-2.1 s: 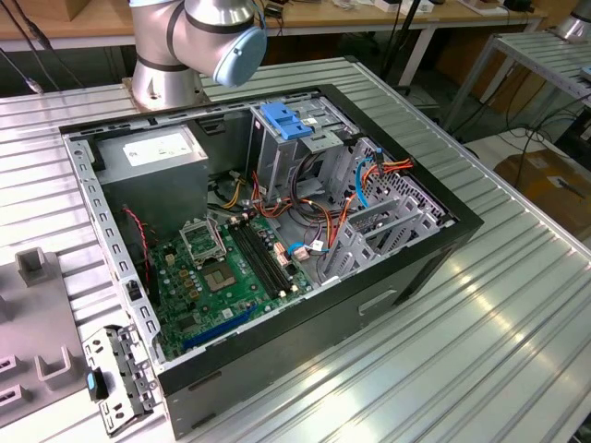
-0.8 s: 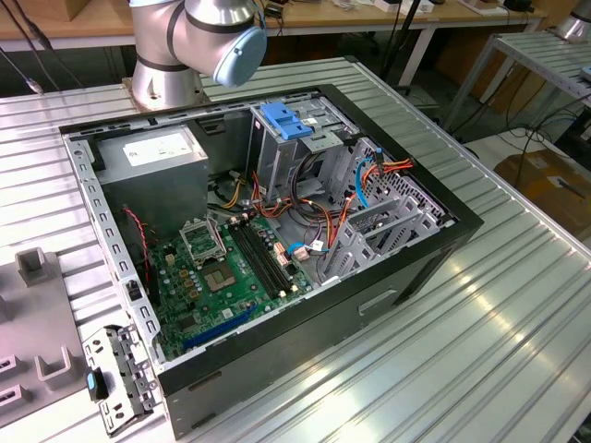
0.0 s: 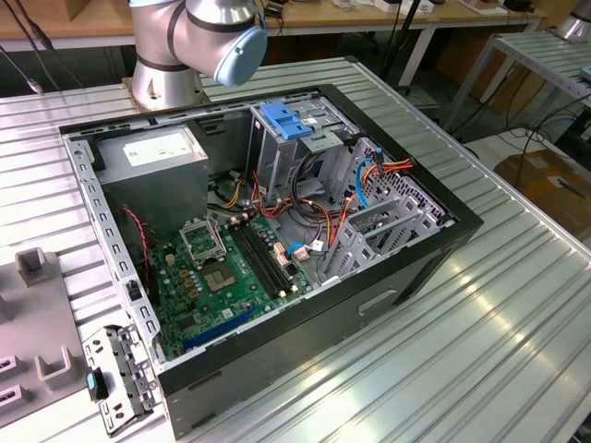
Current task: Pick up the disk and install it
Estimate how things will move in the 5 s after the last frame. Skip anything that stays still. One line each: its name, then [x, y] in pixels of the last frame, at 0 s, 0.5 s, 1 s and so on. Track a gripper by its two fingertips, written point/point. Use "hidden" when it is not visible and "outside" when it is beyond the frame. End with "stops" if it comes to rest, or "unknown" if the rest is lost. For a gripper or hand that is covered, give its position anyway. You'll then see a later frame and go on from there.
hard disk in blue caddy: hidden hidden hidden hidden hidden hidden hidden [3, 150] [4, 144] [7, 135] [9, 128]

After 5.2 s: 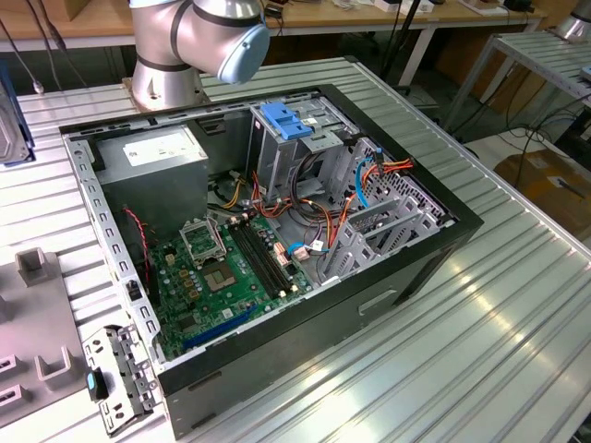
hard disk in blue caddy: [9, 125] [11, 116] [12, 109] [13, 102] [14, 97] [16, 93] [17, 91] [20, 90] [24, 90] [29, 91] [36, 95]

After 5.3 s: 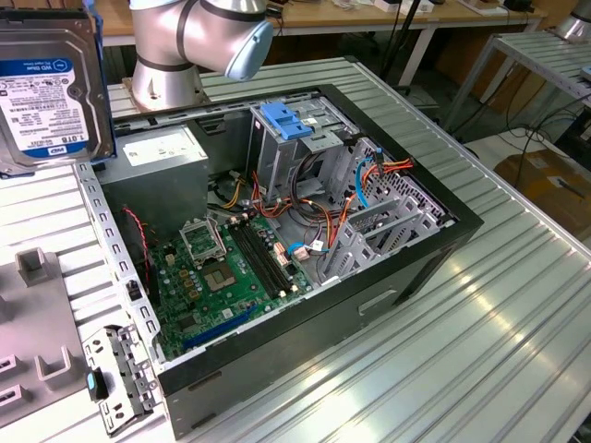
hard disk in blue caddy: [40, 97] [50, 97] [61, 97] [72, 96] [83, 95] [94, 94] [106, 93] [120, 93] [133, 93] [147, 92] [161, 92]
gripper: outside outside [6, 63]/[10, 81] [20, 62]/[25, 80] [32, 61]/[38, 79] [45, 60]/[51, 78] [59, 60]/[66, 77] [65, 64]/[72, 81] [77, 65]/[85, 82] [99, 64]/[107, 80] [122, 62]/[130, 78]

